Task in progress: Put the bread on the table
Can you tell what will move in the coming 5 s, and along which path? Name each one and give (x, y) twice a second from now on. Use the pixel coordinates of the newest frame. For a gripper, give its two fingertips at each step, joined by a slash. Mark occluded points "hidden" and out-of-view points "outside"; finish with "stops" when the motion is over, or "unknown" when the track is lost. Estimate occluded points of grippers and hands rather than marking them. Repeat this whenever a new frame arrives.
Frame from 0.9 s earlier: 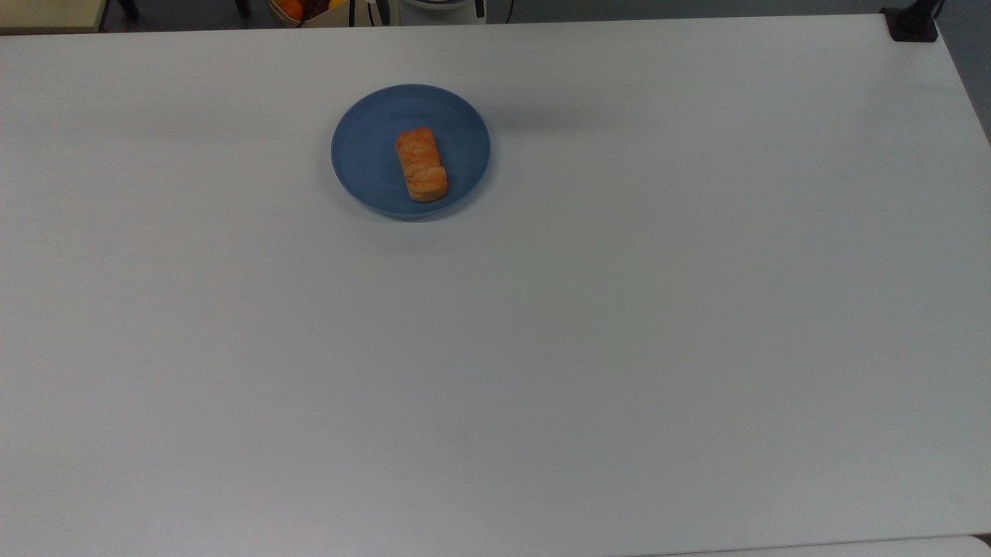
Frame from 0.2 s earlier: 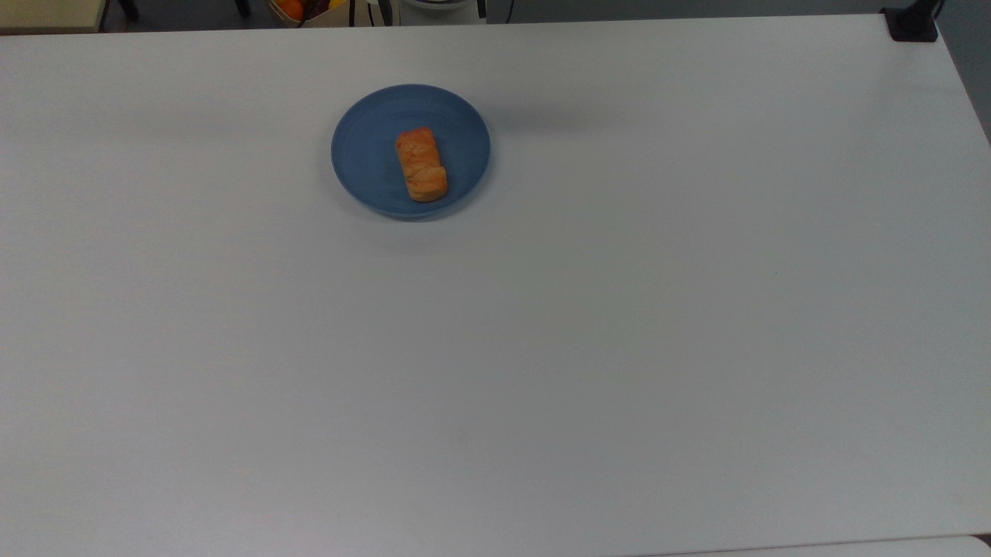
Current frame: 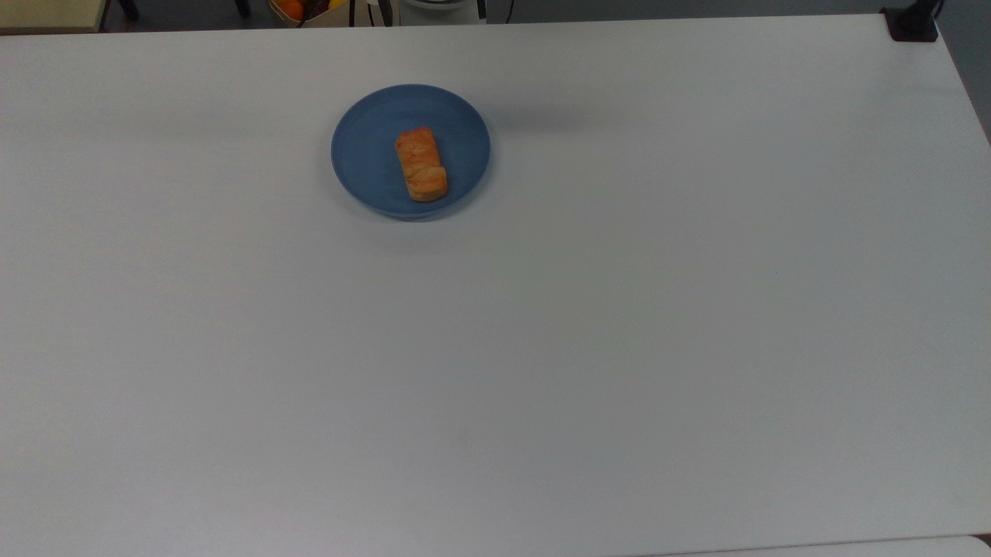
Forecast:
golden bread piece: (421, 164) (421, 164) (421, 164) (421, 164) (421, 164) (421, 164) (419, 158) (428, 136) (489, 128) (598, 163) (715, 232)
gripper: (393, 21)/(478, 14) (392, 40)/(474, 31) (375, 86)/(448, 78) (380, 122)/(445, 115) (386, 154)/(447, 147) (393, 161)/(443, 155) (407, 160)/(429, 157) (403, 127)/(427, 124) (454, 102)/(482, 99) (574, 160)/(602, 157) (690, 223)/(716, 219)

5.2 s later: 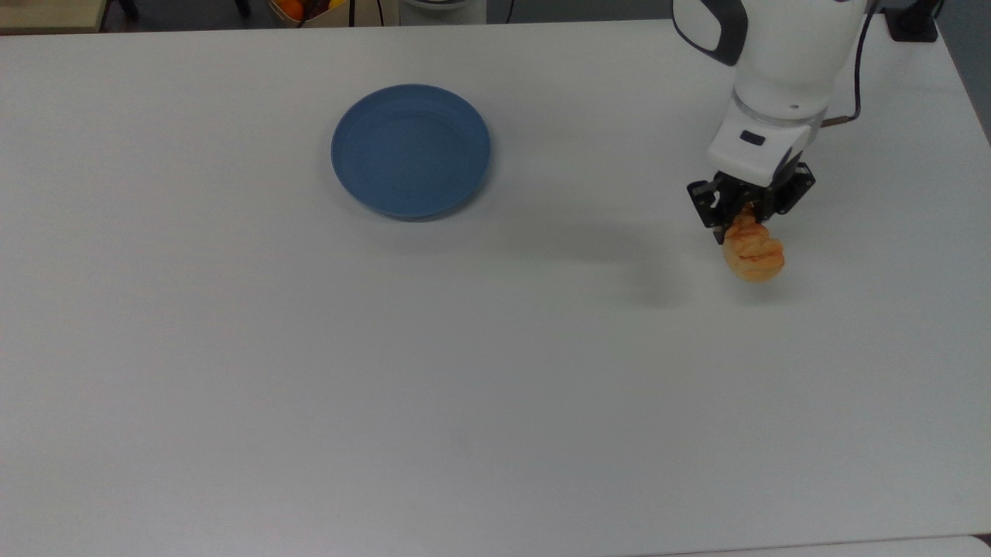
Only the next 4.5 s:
golden bread piece: (751, 244) (779, 270) (780, 291) (771, 297) stops
gripper: (721, 238)/(747, 233) (753, 268)/(778, 262) (753, 291)/(784, 285) (743, 293)/(790, 283) (739, 272)/(808, 259) (639, 170)/(720, 169) (505, 50)/(592, 62) outside (391, 0)/(477, 7) (378, 43)/(465, 37)

